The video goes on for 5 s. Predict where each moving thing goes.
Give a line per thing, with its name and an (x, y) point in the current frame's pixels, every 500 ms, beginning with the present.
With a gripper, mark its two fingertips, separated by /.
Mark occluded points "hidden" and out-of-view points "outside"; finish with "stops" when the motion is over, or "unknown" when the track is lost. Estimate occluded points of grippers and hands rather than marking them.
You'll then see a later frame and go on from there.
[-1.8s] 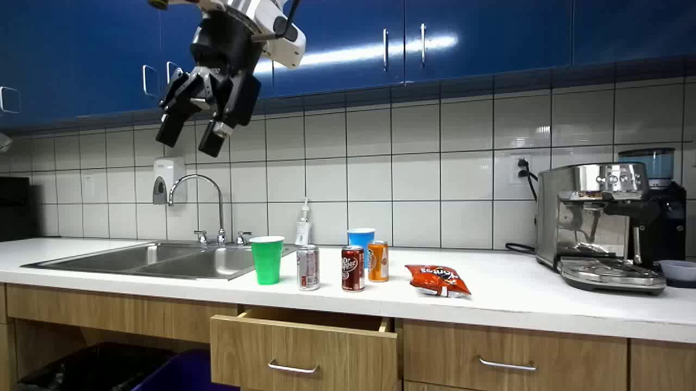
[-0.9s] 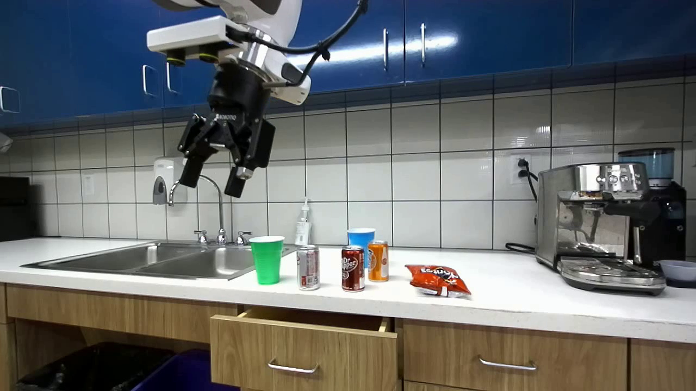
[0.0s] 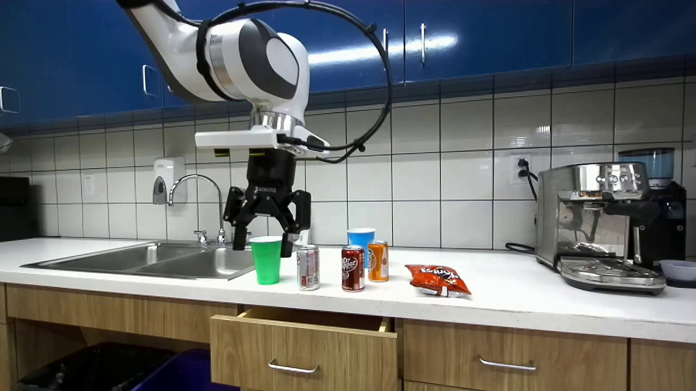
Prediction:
gripper: (286, 258)/(241, 251) (309, 281)/(265, 278) (318, 288)/(275, 286) (317, 288)/(275, 286) (323, 296)/(282, 294) (327, 308)/(288, 307) (331, 309)/(293, 310) (333, 315)/(296, 316) (333, 325)/(296, 325) stops

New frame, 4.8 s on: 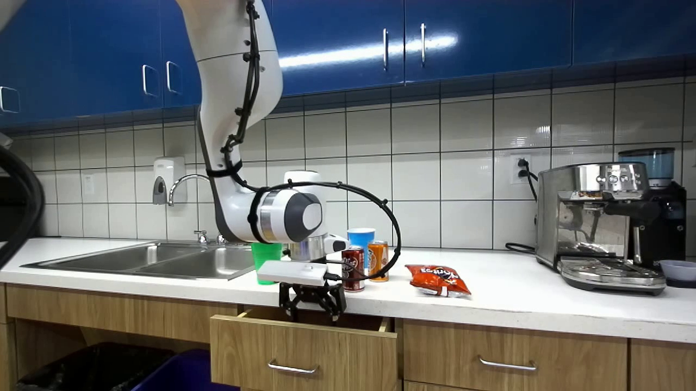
wooden drawer with metal handle: (306, 350) (304, 350) (303, 351) (302, 352) (296, 355) (290, 358) (286, 361) stops
gripper: (331, 329)/(295, 326) (330, 331)/(294, 328) (329, 333)/(292, 330) (327, 336)/(290, 333) (320, 345)/(281, 342) (308, 359)/(265, 356) (302, 367)/(257, 364) (300, 368)/(255, 365) (296, 372)/(250, 369) (290, 364)/(244, 361) (292, 326)/(247, 325)

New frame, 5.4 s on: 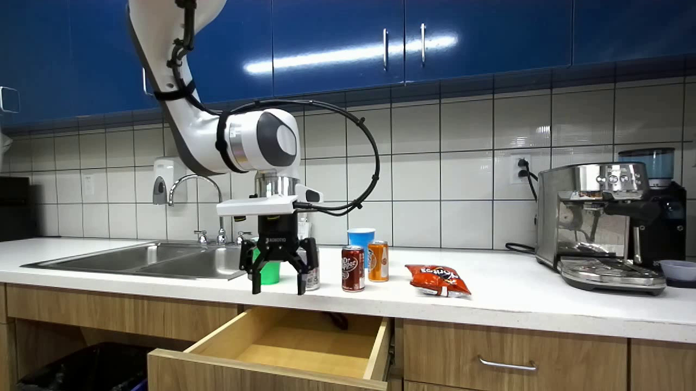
gripper: (301, 294)/(258, 294) (313, 258)/(274, 259) (316, 252)/(278, 253) (317, 252)/(279, 253) (320, 255)/(283, 257) (323, 251)/(287, 253) (320, 246)/(285, 248) (321, 243)/(286, 245) stops

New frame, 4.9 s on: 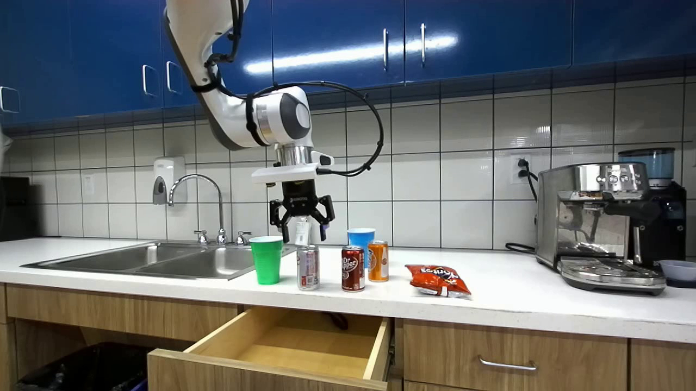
silver Diet Coke can: (308, 267) (308, 267) (308, 267) (308, 267) (308, 267) (308, 267) (309, 267) (304, 265) (298, 263) (293, 261) (285, 270)
gripper: (323, 240)/(288, 243) (325, 240)/(291, 243) (327, 244)/(293, 247) (326, 249)/(293, 252) (325, 255)/(291, 258) (322, 258)/(295, 261) (320, 260)/(298, 262) (322, 256)/(300, 258) (318, 249)/(296, 252) (305, 253)/(281, 256) (292, 257)/(267, 261)

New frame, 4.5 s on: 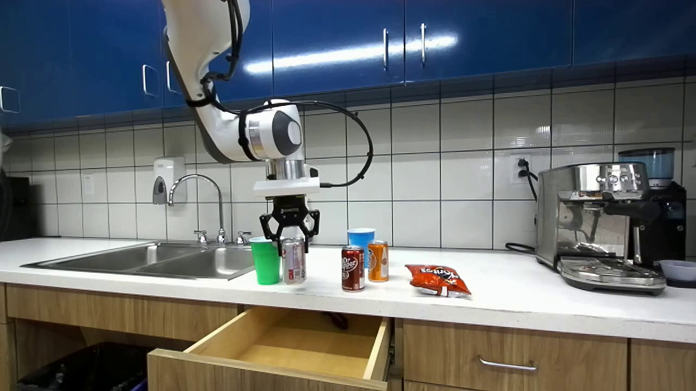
silver Diet Coke can: (294, 261) (286, 269) (278, 278) (270, 286) (260, 298) (251, 309) (246, 321) (249, 332) (253, 340) (255, 346) (257, 351)
gripper: (306, 253)/(282, 256) (292, 257)/(268, 261) (288, 264)/(263, 269) (283, 274)/(257, 279) (271, 286)/(244, 292) (259, 299)/(232, 305) (259, 307)/(232, 315) (262, 319)/(235, 327) (264, 328)/(238, 337) (268, 335)/(242, 345) (269, 337)/(241, 349)

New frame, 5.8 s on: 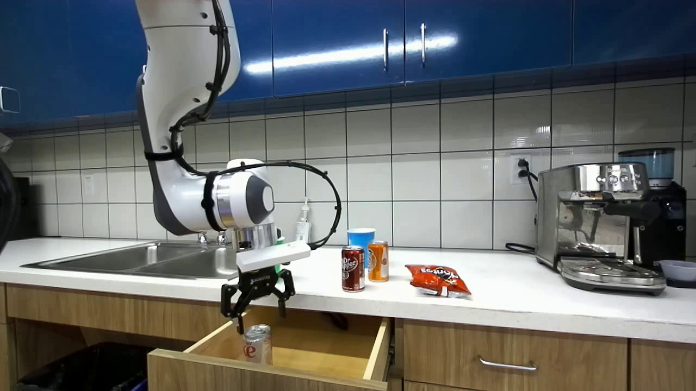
gripper: (280, 317)/(243, 332) (290, 300)/(251, 313) (306, 270)/(266, 276) (322, 247)/(284, 249) (334, 242)/(297, 244) (344, 241)/(310, 241) (355, 234)/(321, 234) (362, 238)/(328, 238) (366, 246)/(331, 246) (369, 252)/(334, 253) (369, 258)/(336, 258)

